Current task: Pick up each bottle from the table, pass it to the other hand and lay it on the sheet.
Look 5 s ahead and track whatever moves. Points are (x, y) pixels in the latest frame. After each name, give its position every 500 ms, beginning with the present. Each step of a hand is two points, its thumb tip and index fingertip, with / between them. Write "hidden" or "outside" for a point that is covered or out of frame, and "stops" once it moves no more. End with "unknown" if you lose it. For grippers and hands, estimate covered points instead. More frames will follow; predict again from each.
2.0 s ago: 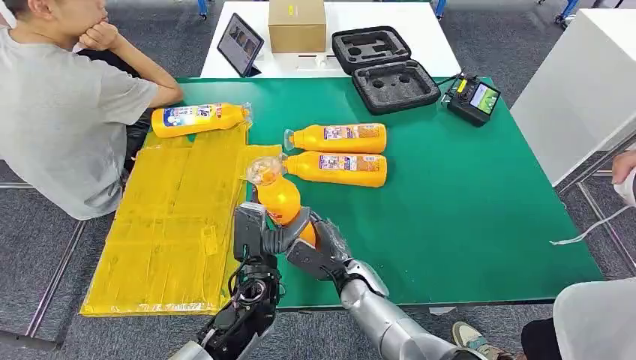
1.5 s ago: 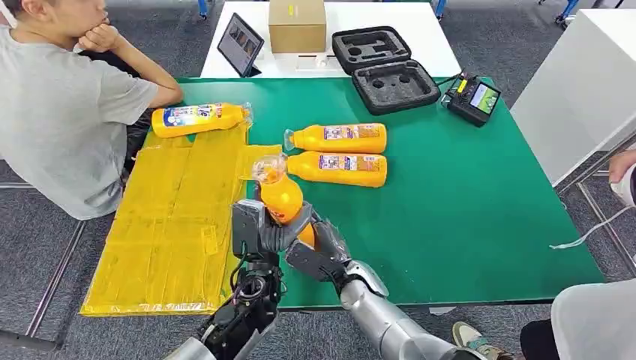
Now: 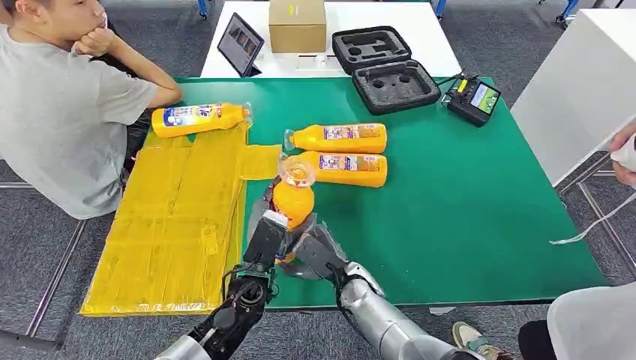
orange detergent bottle: (290, 212) (289, 216) (269, 221) (250, 210) (227, 211) (194, 214) (191, 219) (192, 225) (193, 212) stops
round black and white remote: (630, 154) (629, 148) (629, 147) (629, 147) (594, 225) (595, 231) (602, 235) (583, 244) (580, 246) (611, 232) hidden
left robot hand: (311, 219)/(277, 179) (306, 231)/(297, 181) (294, 240)/(296, 190) (276, 231)/(284, 182) (256, 225)/(257, 179) (230, 221)/(226, 178) (225, 227)/(225, 184) (227, 237)/(229, 196) (228, 233)/(227, 189) (227, 230)/(227, 191) (234, 234)/(238, 192)
right robot hand: (281, 266)/(310, 221) (287, 268)/(314, 216) (298, 271)/(325, 222) (298, 269)/(323, 211) (297, 263)/(319, 209) (289, 258)/(315, 196) (291, 263)/(327, 190) (297, 262)/(334, 188) (303, 257)/(340, 185) stops
human hand on the left: (93, 32)/(75, 46) (84, 12)/(75, 20) (78, 43)/(69, 50) (93, 70)/(87, 76) (132, 92)/(146, 95) (132, 94)/(147, 95) (132, 95)/(147, 97) (132, 95)/(147, 97) (134, 95)/(149, 97) (133, 96)/(148, 97) (129, 93)/(143, 95)
human hand on the right: (628, 179)/(611, 148) (626, 176)/(608, 143) (628, 175)/(609, 144) (628, 174)/(608, 143) (586, 217)/(555, 227) (589, 223)/(558, 232) (594, 226)/(563, 234) (576, 232)/(546, 238) (574, 235)/(543, 241) (608, 220)/(580, 227) outside

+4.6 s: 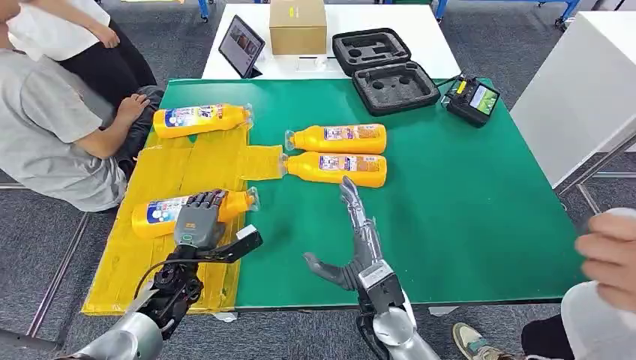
orange detergent bottle: (193, 212) (192, 214) (192, 216) (189, 186) (185, 148) stops
orange detergent bottle: (336, 168) (336, 168) (336, 168) (336, 168) (336, 168) (335, 205) (334, 242) (334, 242) (334, 242) (333, 239) (331, 233)
orange detergent bottle: (338, 138) (338, 138) (338, 138) (338, 138) (338, 138) (338, 138) (338, 138) (337, 159) (336, 179) (335, 191) (334, 192)
left robot hand: (227, 230)/(227, 192) (236, 235)/(241, 192) (245, 240)/(254, 192) (264, 239)/(253, 186) (280, 245)/(248, 187) (289, 251)/(256, 191) (297, 258)/(263, 195) (299, 260)/(265, 198) stops
right robot hand: (305, 256)/(343, 184) (306, 257)/(343, 185) (306, 258)/(344, 187) (314, 257)/(352, 188) (323, 257)/(362, 190) (314, 265)/(352, 201) (305, 273)/(343, 213) (321, 271)/(349, 213) (336, 268)/(355, 214) (346, 264)/(359, 213) (347, 258)/(359, 211)
human hand on the left: (133, 96)/(148, 97) (128, 92)/(142, 95) (123, 88)/(136, 92) (135, 102)/(146, 113) (173, 133)/(178, 155) (226, 174)/(236, 183) (278, 215)/(293, 212) (271, 164)/(287, 158) (264, 113)/(281, 104) (260, 83)/(277, 72) outside

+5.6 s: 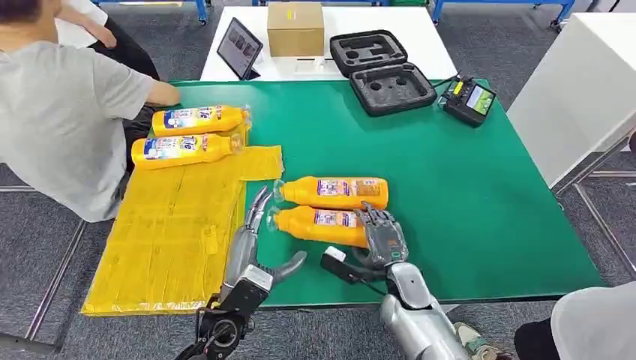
orange detergent bottle: (329, 226) (327, 220) (326, 214) (334, 215) (337, 216) (322, 217) (311, 220) (302, 222) stops
left robot hand: (304, 255)/(270, 192) (302, 247)/(266, 186) (300, 240)/(261, 181) (307, 245)/(269, 193) (314, 250)/(277, 203) (321, 253)/(287, 207) (313, 231)/(281, 209) (316, 224)/(277, 208) (323, 231)/(276, 203) stops
right robot hand: (348, 251)/(359, 209) (347, 248)/(356, 209) (346, 245)/(354, 210) (346, 251)/(360, 215) (345, 257)/(363, 219) (333, 260)/(348, 218) (316, 260)/(333, 221) (304, 263)/(323, 227) (297, 268)/(320, 234) (292, 272)/(319, 238) (287, 277)/(317, 238)

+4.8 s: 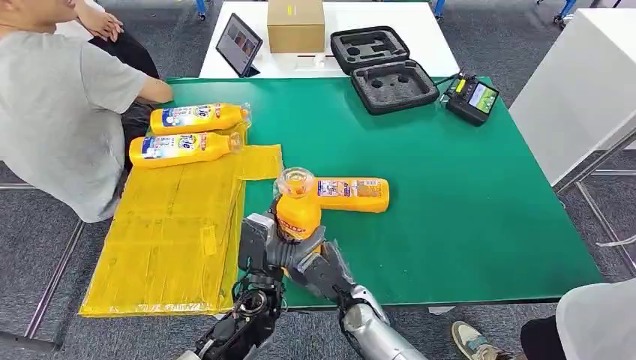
orange detergent bottle: (298, 221) (296, 222) (261, 221) (237, 220) (215, 219) (207, 220) (201, 219) (191, 218) (189, 214) (190, 210) (190, 207)
round black and white remote: hidden hidden hidden hidden hidden hidden (606, 220) (589, 230) (598, 218) hidden hidden
left robot hand: (323, 230)/(277, 200) (321, 228)/(276, 199) (279, 238)/(273, 193) (255, 239)/(260, 193) (236, 239)/(245, 194) (229, 240)/(239, 195) (225, 238)/(235, 195) (218, 233)/(227, 186) (217, 230)/(226, 182) (224, 229)/(233, 182) (232, 229)/(244, 183)
right robot hand: (289, 275)/(318, 240) (283, 279)/(316, 237) (282, 282)/(304, 224) (282, 282)/(301, 222) (281, 281)/(300, 223) (279, 281)/(298, 223) (277, 283)/(294, 224) stops
human hand on the right: outside outside outside outside outside outside (597, 204)/(566, 215) (579, 211)/(546, 222) (586, 198)/(553, 209) outside outside

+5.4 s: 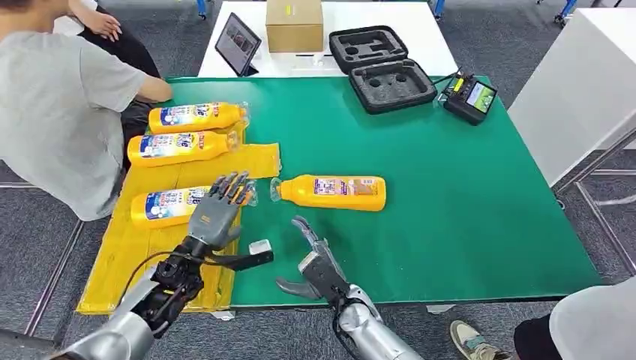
round black and white remote: hidden hidden hidden hidden hidden (589, 100) (575, 113) (556, 127) (548, 116) (542, 111) (543, 113)
left robot hand: (238, 230)/(253, 183) (265, 224)/(236, 169) (270, 237)/(227, 179) (283, 239)/(239, 177) (296, 241)/(252, 175) (307, 240)/(262, 172) (310, 241)/(265, 172) (315, 234)/(270, 163) (322, 232)/(279, 159) stops
right robot hand: (277, 280)/(293, 221) (286, 259)/(320, 196) (314, 253)/(327, 196) (337, 236)/(347, 182) (360, 219)/(367, 168) (369, 212)/(372, 162) (363, 219)/(368, 169) (350, 228)/(350, 178) (345, 229)/(344, 178) (355, 224)/(350, 174) (363, 220)/(359, 170)
human hand on the left: outside outside outside outside outside outside outside outside outside (238, 70)/(252, 66) (271, 169)/(289, 167)
human hand on the right: outside outside outside outside outside (586, 110)/(558, 93) (573, 125)/(546, 106) (555, 140)/(529, 119) (544, 130)/(522, 107) (537, 125)/(516, 102) (538, 126)/(517, 103)

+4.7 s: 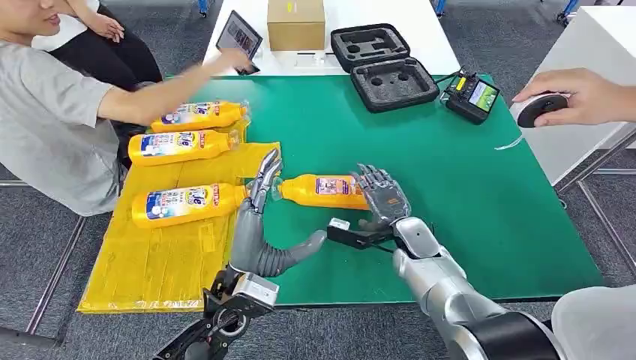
round black and white remote: (540, 108) (543, 117) (535, 131) (526, 138) (517, 138) (514, 141) (514, 146) (514, 150) (529, 133) (541, 121) (548, 114)
left robot hand: (324, 234)/(280, 161) (325, 233)/(282, 160) (326, 232)/(283, 159) (327, 232)/(285, 160) (328, 233)/(287, 161) (328, 235)/(287, 162) (327, 237)/(288, 165) (327, 239)/(288, 167) (318, 232)/(274, 162) (302, 220)/(253, 160) (277, 199)/(221, 162)
right robot hand: (359, 222)/(353, 173) (363, 221)/(359, 170) (362, 222)/(359, 170) (362, 223)/(358, 174) (362, 226)/(356, 180) (362, 226)/(355, 183) (363, 224)/(356, 184) (364, 223)/(357, 185) (362, 225)/(354, 187) stops
human hand on the left: (238, 70)/(252, 66) (273, 190)/(293, 183) (238, 113)/(255, 101) outside outside outside outside outside outside outside outside
human hand on the right: (535, 122)/(514, 99) (538, 130)/(516, 107) (532, 143)/(509, 123) (522, 150)/(500, 131) (513, 151)/(491, 133) (509, 153)/(489, 137) (508, 157)/(492, 141) (508, 161)/(494, 145) (525, 141)/(507, 129) (538, 125)/(517, 117) (546, 118)/(523, 110)

